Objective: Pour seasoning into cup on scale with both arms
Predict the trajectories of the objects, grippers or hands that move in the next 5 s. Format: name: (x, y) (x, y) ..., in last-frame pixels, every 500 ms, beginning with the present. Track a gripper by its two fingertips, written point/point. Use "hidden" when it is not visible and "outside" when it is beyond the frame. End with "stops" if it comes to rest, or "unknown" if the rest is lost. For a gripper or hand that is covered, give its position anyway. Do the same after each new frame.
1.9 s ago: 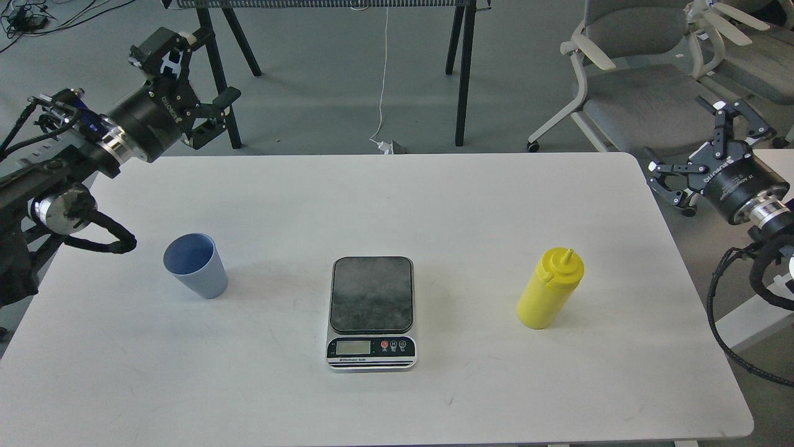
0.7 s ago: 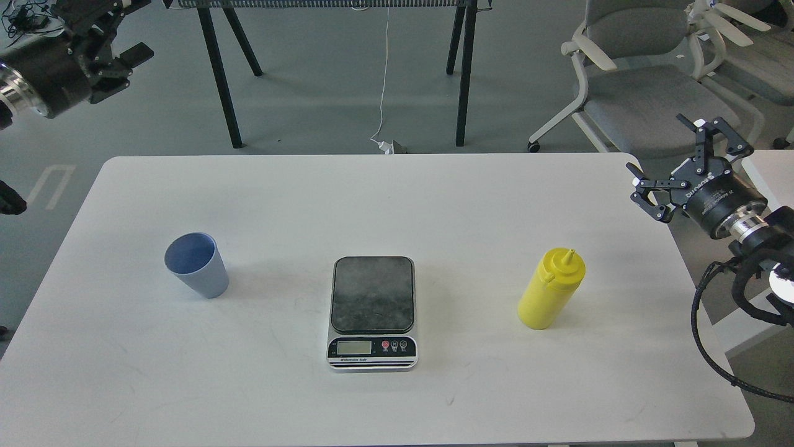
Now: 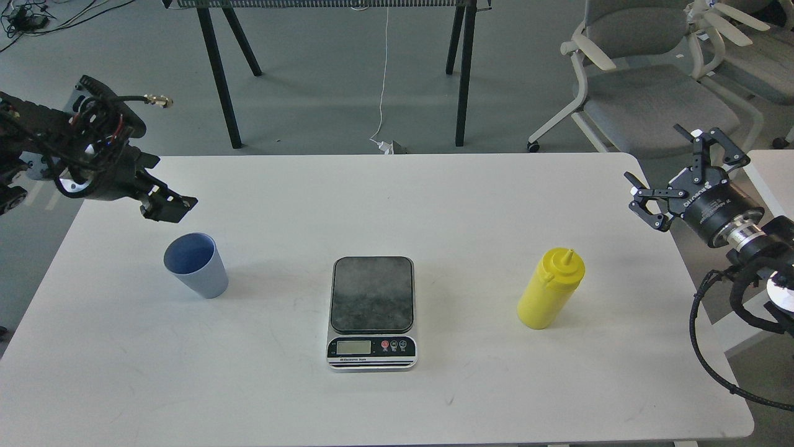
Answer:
blue plastic cup: (197, 266) (197, 266) (197, 266) (197, 266) (198, 263) (201, 260) (198, 261) (193, 246) (312, 203) (369, 231) (378, 267)
robot's left gripper: (196, 204)/(162, 166) (179, 244)/(151, 203) (194, 253)/(168, 215) (197, 266)/(172, 230) (203, 263)/(182, 233) (193, 261)/(189, 255) (195, 258)/(193, 255) (193, 247)/(192, 245) (273, 185)/(272, 183) (411, 230)/(410, 227) (381, 260)/(380, 256)
robot's right gripper: (679, 126)/(633, 169) (677, 131)/(631, 173) (679, 130)/(632, 173) (679, 131)/(632, 174) (679, 137)/(633, 179) (681, 138)/(635, 180) (681, 141)/(635, 183) (680, 144)/(635, 186) (680, 144)/(635, 186) (686, 146)/(639, 187) (687, 150)/(640, 190)

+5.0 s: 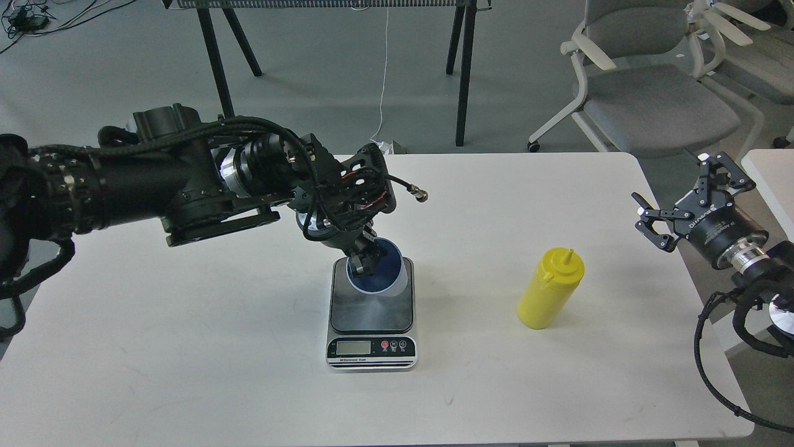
robot's left gripper: (380, 261)/(380, 257) (376, 267)/(375, 262) (370, 268)/(368, 261) (376, 265)/(373, 249) (387, 260)/(380, 231) (408, 233)/(389, 189) (429, 76)/(390, 66) outside/(317, 1) (341, 0)/(317, 36) (341, 10)/(317, 46) (339, 13)/(316, 49)
robot's right gripper: (687, 150)/(640, 190) (687, 154)/(641, 194) (689, 156)/(642, 196) (690, 157)/(642, 196) (689, 156)/(642, 196) (690, 152)/(642, 191) (754, 58)/(687, 109) outside (710, 296)/(654, 305) (637, 297)/(588, 312) (591, 304)/(545, 322)

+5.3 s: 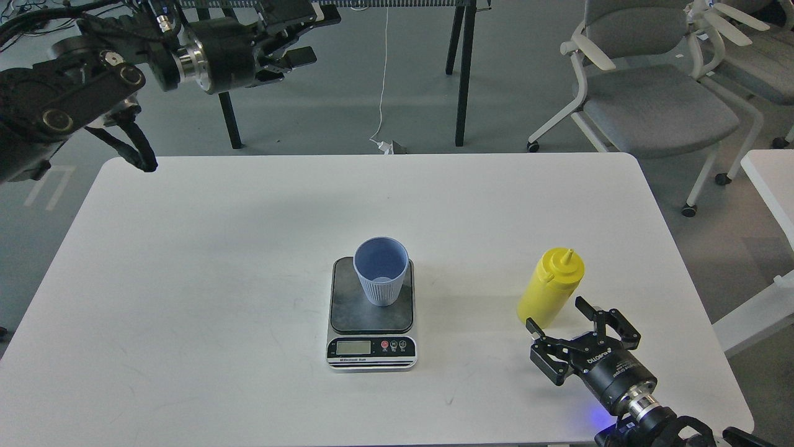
yellow squeeze bottle: (551, 288) (551, 288) (548, 286) (550, 258) (557, 128) (516, 25) (434, 85) (421, 136) (408, 153) hidden hidden
robot's left gripper: (338, 18)/(316, 54) (336, 31)/(314, 65) (333, 40)/(311, 74) (330, 49)/(308, 82) (323, 43)/(302, 78) (309, 51)/(291, 87) (306, 64)/(288, 99) (306, 66)/(289, 101) (304, 73)/(287, 108) (303, 73)/(286, 108) (304, 79)/(287, 114)
robot's right gripper: (579, 300)/(534, 319) (575, 278)/(529, 297) (562, 268)/(519, 286) (531, 262)/(527, 263) (600, 72)/(595, 75) outside (406, 94)/(409, 97) (401, 147)/(405, 149) (386, 165)/(390, 167) (383, 165)/(387, 167) outside

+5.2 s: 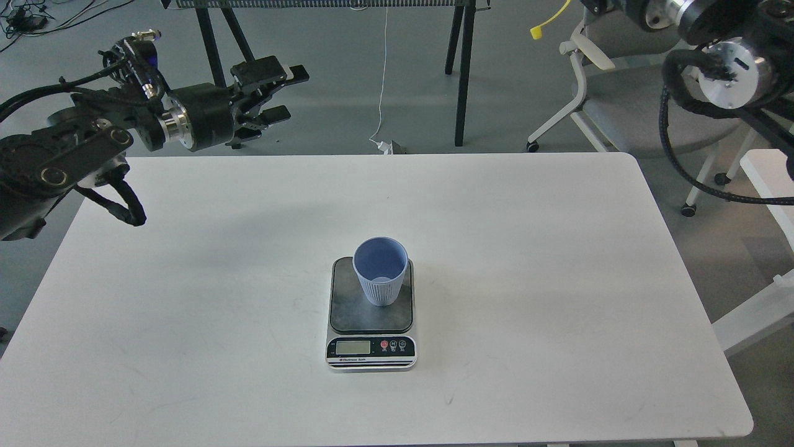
yellow squeeze bottle: hidden (752, 17) (718, 136) (655, 225) (604, 256) (583, 268) (575, 280) (574, 286) stops
robot's left gripper: (307, 76)/(290, 111) (301, 75)/(284, 110) (301, 79)/(284, 114) (303, 89)/(286, 123) (303, 91)/(286, 126) (304, 97)/(287, 131) (302, 97)/(285, 131) (300, 99)/(283, 132) (300, 102)/(283, 136) (298, 100)/(282, 134) (280, 88)/(268, 125)
robot's right gripper: outside outside (734, 110)/(727, 110) (660, 212)/(655, 212) (604, 231)/(598, 231) (593, 243)/(569, 244) (601, 250)/(551, 253) (612, 270)/(561, 273) (625, 295)/(572, 300) (673, 337)/(614, 350) (731, 118)/(657, 149)

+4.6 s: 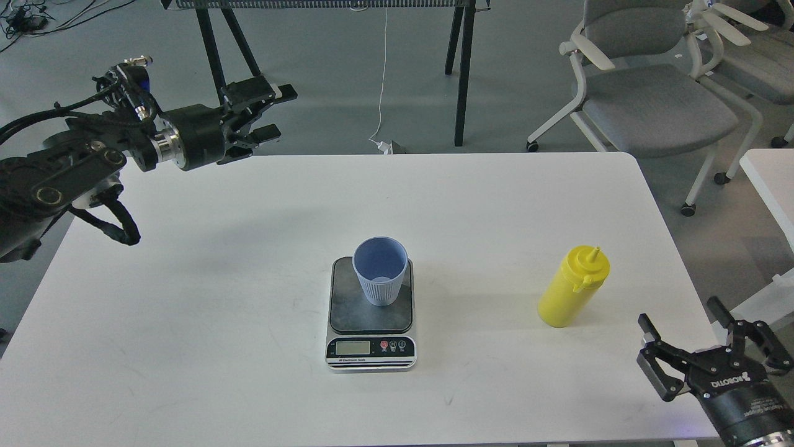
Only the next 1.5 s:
robot's left gripper: (295, 95)/(279, 130) (272, 83)/(262, 121) (246, 68)/(245, 111) (217, 19)/(228, 70)
robot's right gripper: (713, 299)/(648, 313) (692, 76)/(624, 114) (650, 61)/(590, 99) (676, 100)/(615, 131)

